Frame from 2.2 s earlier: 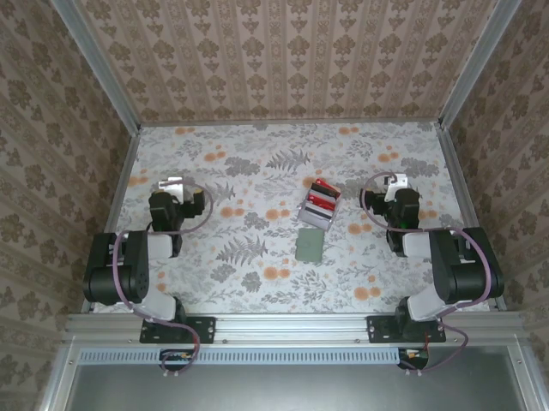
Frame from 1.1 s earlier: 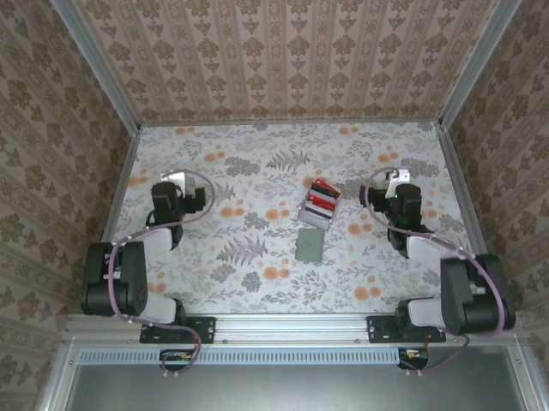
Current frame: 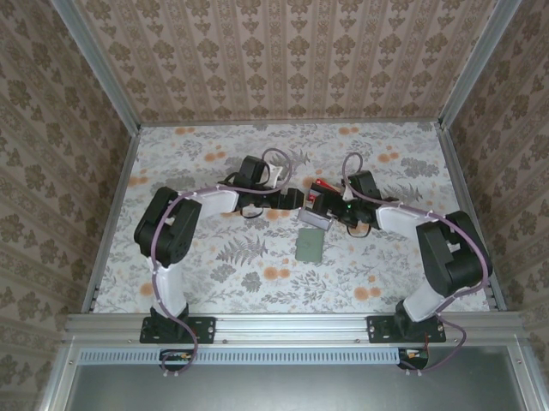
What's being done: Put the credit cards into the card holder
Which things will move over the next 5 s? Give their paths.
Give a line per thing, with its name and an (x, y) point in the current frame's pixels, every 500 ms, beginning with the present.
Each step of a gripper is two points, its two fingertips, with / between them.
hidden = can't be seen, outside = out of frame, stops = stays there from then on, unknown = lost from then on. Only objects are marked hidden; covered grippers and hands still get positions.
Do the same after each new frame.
green card holder wallet: (310, 245) (310, 245) (310, 245) (310, 245) (309, 246) (302, 234) (295, 211) (293, 188) (298, 173) (286, 159) (279, 173)
clear rack of cards: (319, 205) (311, 197) stops
black credit card: (324, 191) (312, 182) (312, 182) (312, 182) (312, 182) hidden hidden hidden (312, 182) stops
robot's left gripper: (284, 201)/(303, 202) (275, 201)/(294, 199) (242, 194)/(264, 191) (244, 203)/(266, 202) (242, 203)/(265, 203) (239, 199)/(262, 198) (243, 187)/(265, 188) (264, 193)/(277, 189) (284, 173)/(289, 168) (287, 169)/(289, 167) (261, 170)/(261, 170)
robot's right gripper: (315, 207)/(335, 217) (307, 192)/(326, 199) (307, 217)/(328, 213) (300, 250)/(315, 241) (300, 249)/(309, 240) (303, 238)/(304, 237) (299, 194)/(299, 194) (292, 163)/(292, 164) (291, 144)/(292, 144) (293, 137)/(293, 137) (306, 176)/(306, 176)

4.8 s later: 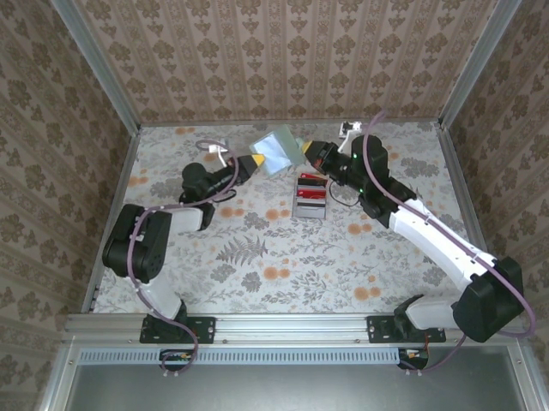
green card holder wallet: (278, 151) (282, 207) (280, 225) (277, 233) (276, 239) (278, 239) (275, 237) (274, 237) (271, 236) (269, 236) (266, 237)
robot's left gripper: (263, 159)/(263, 159) (264, 202)/(264, 202) (261, 229)/(262, 229) (258, 233)/(259, 232) (260, 232)/(263, 231) (262, 232)/(265, 231) (260, 231)/(260, 231) (256, 231)/(256, 231) (255, 230)/(255, 230) (252, 230)/(252, 230) (246, 232)/(246, 232)
robot's right gripper: (305, 147)/(306, 147) (311, 225)/(311, 225) (307, 235)/(313, 238) (284, 222)/(292, 223) (269, 238)/(273, 239) (270, 237)/(274, 239) (269, 236)/(273, 238) (263, 233)/(272, 238) (258, 232)/(268, 237) (258, 234)/(266, 238) (263, 236)/(269, 238)

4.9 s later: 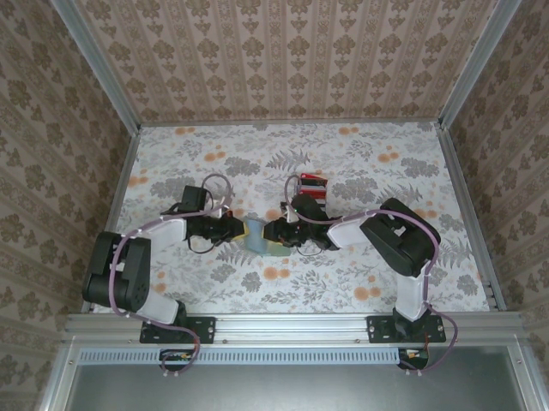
green card holder wallet: (266, 237) (265, 235) (263, 236) (262, 236) (261, 236) (260, 237) (258, 237) (258, 237) (255, 237) (250, 237) (250, 237)
robot's left gripper: (246, 233)/(246, 233) (248, 229)/(248, 229) (243, 230)/(243, 230) (245, 230)/(245, 230) (246, 230)/(246, 230) (238, 233)/(238, 233) (233, 239)/(239, 236) (228, 233)/(239, 229) (232, 207)/(244, 204) (269, 201)/(280, 200) (286, 199)/(297, 198)
robot's right gripper: (263, 236)/(269, 238) (260, 234)/(267, 237) (262, 235)/(273, 239) (250, 235)/(264, 239) (250, 236)/(261, 239) (257, 235)/(271, 238) (272, 227)/(289, 229) (274, 228)/(290, 229) (285, 208)/(301, 210) (319, 179)/(337, 182) (311, 180)/(331, 175)

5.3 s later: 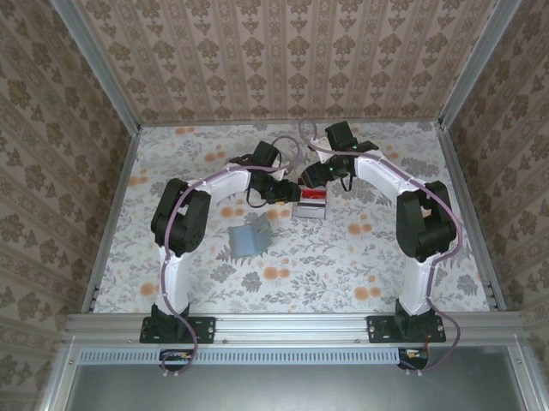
robot's right gripper: (308, 180)/(327, 171) (308, 184)/(326, 174) (312, 180)/(329, 171) (315, 174)/(331, 165) (313, 173)/(323, 168) (307, 178)/(324, 170) (309, 178)/(324, 171) (312, 177)/(326, 170) (314, 174)/(325, 169) (316, 172)/(323, 169) (318, 170)/(322, 168)

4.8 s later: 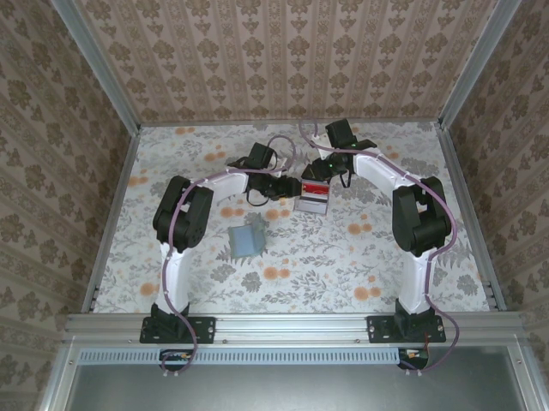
green card holder wallet: (247, 238) (247, 238) (247, 238) (247, 238) (247, 238) (247, 238) (246, 237) (253, 227) (262, 231) (279, 232) (282, 231)
black credit card: (315, 174) (316, 172) (316, 170) (316, 166) (306, 188) (279, 250) (269, 259) (274, 234) (271, 216) (273, 209) (270, 208)
robot's left gripper: (292, 197)/(301, 195) (291, 197)/(301, 195) (291, 196)/(300, 194) (291, 196)/(300, 194) (282, 194)/(293, 192) (239, 195)/(250, 191) (239, 208)/(250, 204) (234, 225)/(244, 222) (246, 246)/(256, 244) (268, 252)/(279, 250) (257, 232)/(277, 229)
robot's right gripper: (317, 171)/(321, 169) (320, 168)/(322, 168) (320, 167)/(321, 167) (323, 162)/(323, 162) (320, 159)/(320, 159) (280, 237)/(280, 237) (271, 252)/(271, 252) (277, 226)/(277, 226) (272, 210)/(272, 210) (270, 211)/(270, 211) (271, 202)/(271, 202)

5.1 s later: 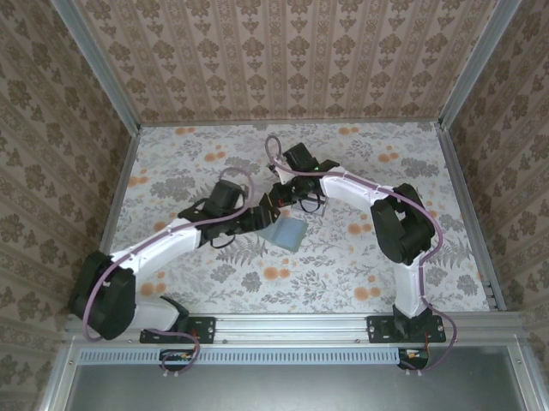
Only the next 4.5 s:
green card holder wallet: (282, 231) (282, 231) (278, 233) (274, 235) stops
black credit card: (269, 208) (272, 210) (278, 221) (285, 232) (281, 235) (274, 234) (271, 233) (270, 233) stops
robot's left gripper: (247, 224)/(267, 220) (243, 229)/(258, 224) (258, 223)/(260, 222) (254, 236)/(254, 236) (250, 238)/(250, 238) stops
robot's right gripper: (272, 202)/(272, 202) (274, 204)/(274, 204) (282, 202)/(282, 202) (289, 228)/(290, 228) (286, 231)/(286, 231) (279, 230)/(279, 230) (278, 229)/(278, 229) (275, 231)/(275, 231) stops

